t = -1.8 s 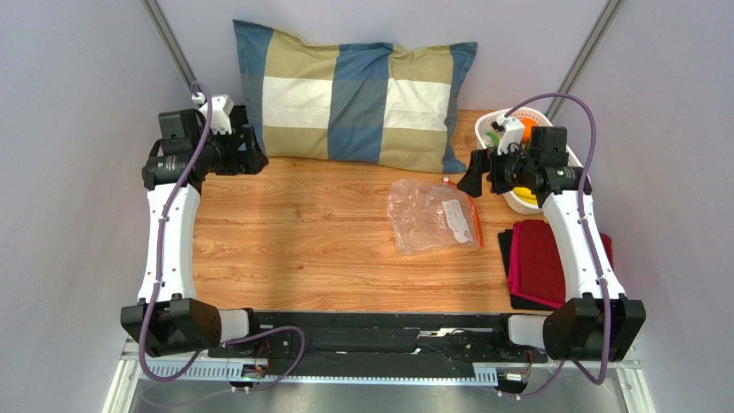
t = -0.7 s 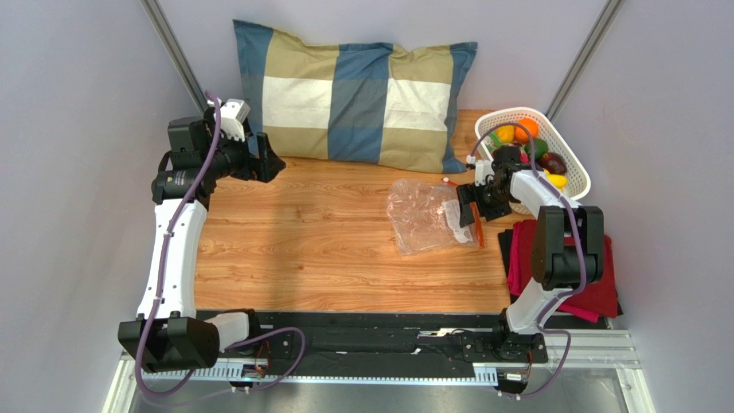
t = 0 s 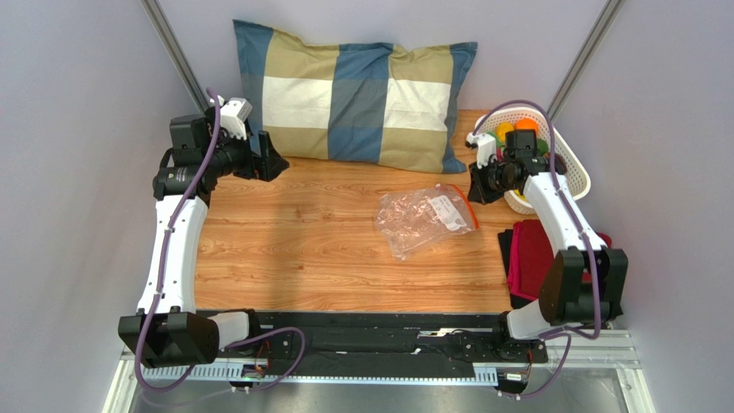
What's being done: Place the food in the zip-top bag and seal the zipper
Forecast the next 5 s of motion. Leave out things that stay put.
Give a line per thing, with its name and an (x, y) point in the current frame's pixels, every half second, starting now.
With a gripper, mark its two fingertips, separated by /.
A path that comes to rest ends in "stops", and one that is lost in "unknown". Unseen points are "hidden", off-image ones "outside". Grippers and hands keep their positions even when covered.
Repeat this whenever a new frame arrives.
clear zip-top bag with orange zipper: (424, 218) (426, 221) (427, 223) (425, 219) (398, 212) (387, 227) (387, 237) (383, 236) (380, 238) (371, 235) (371, 235)
left gripper: (289, 165)/(267, 132) (298, 168)/(276, 134) (306, 173)/(284, 137) (308, 177)/(285, 141) (306, 163)/(284, 126) (337, 189)/(328, 149) (373, 219)/(376, 176) (392, 232)/(400, 185) (381, 227)/(386, 205) (350, 203)/(353, 201) (347, 197)/(351, 161)
right gripper: (470, 201)/(469, 196) (460, 211)/(459, 188) (451, 220)/(451, 184) (453, 212)/(454, 197) (423, 201)/(424, 197) (406, 218)/(406, 214) (402, 232)/(402, 228) (397, 235)/(397, 230) (396, 239)/(396, 235) (400, 246)/(401, 243) (403, 254)/(404, 249)

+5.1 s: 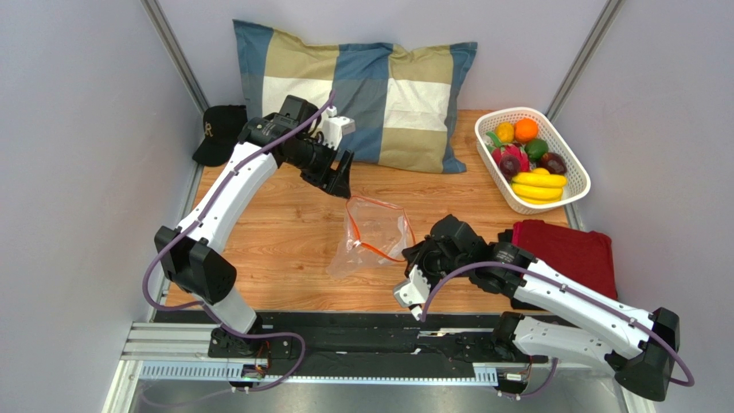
clear zip-top bag with orange zipper: (372, 235) (377, 247) (373, 240) (372, 229) (375, 217) stops
dark purple plum: (509, 166) (509, 166) (509, 166) (509, 166) (509, 166) (509, 166) (509, 166) (509, 165) (485, 147) (427, 177) (394, 212)
left gripper: (349, 197)/(352, 155) (362, 209)/(373, 170) (352, 207)/(358, 192) (354, 204)/(357, 202) (367, 198)/(369, 196) (369, 198)/(371, 195) (370, 196)/(373, 194) (371, 197)/(374, 195) (374, 197)/(376, 195) (379, 195)/(381, 193) (385, 193)/(387, 190)
right gripper: (403, 255)/(404, 250) (399, 250)/(401, 247) (405, 249)/(406, 245) (412, 247)/(413, 221) (435, 219)/(456, 162) (488, 160)/(503, 122) (501, 159)/(512, 122) (502, 163)/(512, 146) (477, 148)/(490, 133) (422, 183)/(432, 164) (407, 196)/(420, 156)

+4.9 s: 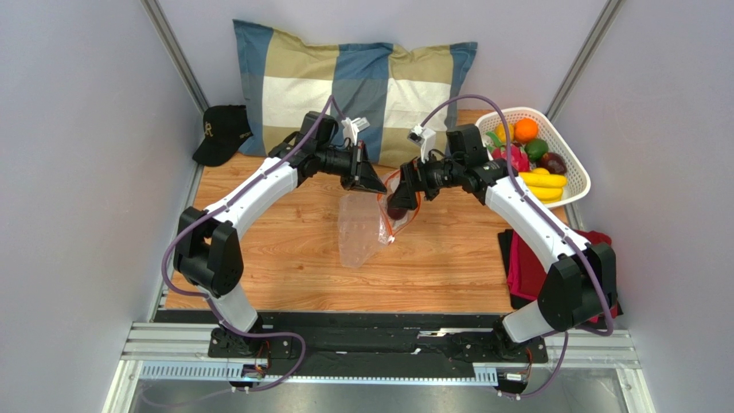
clear zip-top bag with orange zipper: (375, 218) (386, 215) stops
dark purple plum: (396, 209) (388, 220) (385, 225) (385, 225) (385, 225) (385, 225) (385, 225) (386, 225) (387, 225) (386, 224) (376, 217)
pink dragon fruit with green leaves: (509, 157) (509, 157) (509, 157) (509, 157) (510, 157) (512, 157) (513, 143) (485, 115) (435, 132) (391, 164) (399, 181)
right gripper: (390, 209)/(403, 169) (459, 156)/(471, 119) (493, 142)/(496, 107) (497, 154)/(492, 121) (498, 161)/(492, 131) (503, 161)/(498, 130) (507, 143)/(511, 114) (485, 115)/(500, 99) (438, 133)/(454, 125) (394, 168)/(409, 163) (399, 192)/(409, 178)

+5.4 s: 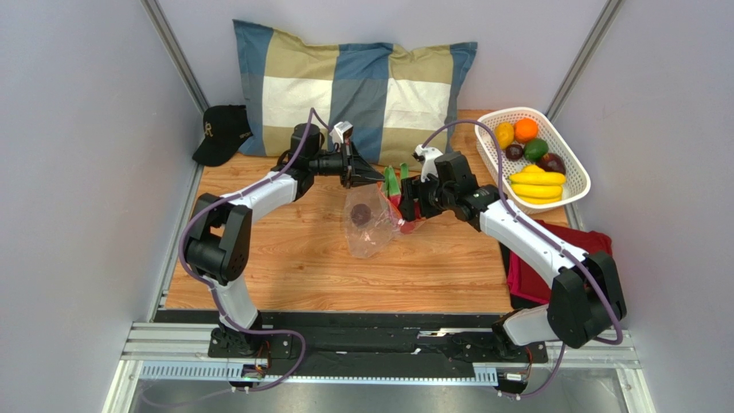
clear zip-top bag with orange zipper: (375, 216) (377, 202) (374, 199) (365, 209) (365, 202) (365, 201) (376, 201) (386, 210) (384, 216) (386, 216) (390, 218)
dark purple plum: (360, 215) hidden hidden (346, 212) (350, 196) (348, 196) (362, 198) (384, 210) (384, 215) (380, 211) hidden
pink dragon fruit with green leaves: (404, 203) (387, 206) (378, 214) (378, 218) (378, 211) (377, 210) (382, 213) (386, 228) (381, 235) stops
left gripper: (383, 180)/(384, 178) (382, 178)/(384, 176) (382, 177)/(384, 174) (384, 176)/(385, 174) (384, 175)/(385, 173) (384, 175)/(385, 173) (375, 176)/(377, 173) (362, 190)/(364, 188) (358, 198)/(361, 196) (367, 194)/(369, 192) (376, 194)/(379, 192)
right gripper: (403, 218)/(403, 184) (405, 207)/(420, 168) (414, 212)/(439, 175) (417, 224)/(443, 191) (415, 218)/(440, 189) (410, 216)/(425, 197) (409, 203)/(413, 199) (409, 199)/(412, 196) (427, 186)/(441, 166) (488, 165)/(506, 128) (529, 152)/(538, 116)

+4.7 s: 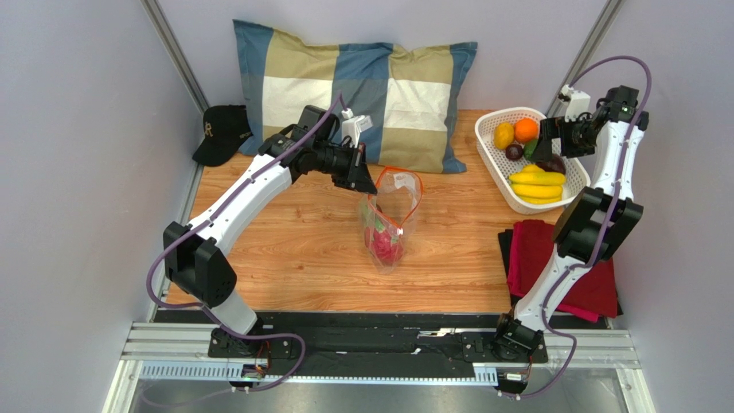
yellow mango: (503, 135) (503, 135) (503, 136) (506, 136) (513, 98) (428, 131) (396, 207) (390, 209) stops
right gripper: (532, 158)/(542, 122) (525, 146)/(533, 111) (503, 139)/(511, 109) (500, 139)/(506, 116) (504, 108)/(518, 85) (423, 147)/(445, 124) (392, 205)/(404, 166) (480, 115)/(497, 81) (512, 124)/(523, 93) (510, 131)/(520, 102) (515, 129)/(524, 105)

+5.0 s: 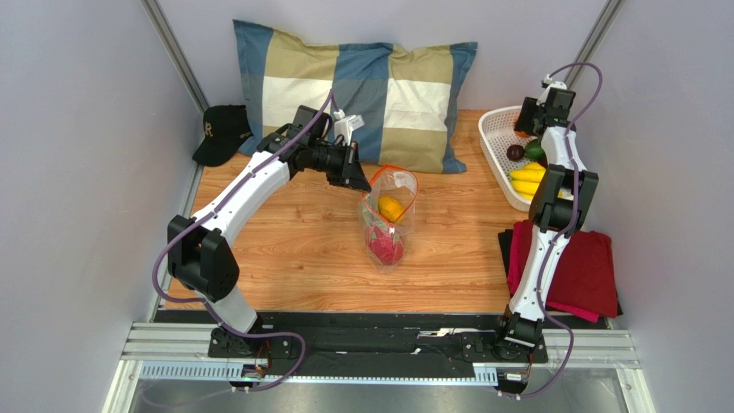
orange: (526, 126) (484, 90) (402, 175) (400, 206) (401, 213) stops
green avocado: (538, 149) (538, 149) (538, 149) (538, 149) (538, 149) (536, 149) (532, 148) (527, 136) (477, 124) (403, 189) (378, 213)
right gripper: (515, 128)/(524, 106) (479, 97)/(503, 74) (401, 183)/(419, 156) (458, 143)/(479, 110) (507, 132)/(521, 98) (523, 140)/(533, 108) (519, 144)/(529, 116) (516, 132)/(526, 111) (467, 117)/(491, 95) (390, 186)/(409, 150) (401, 181)/(411, 144)

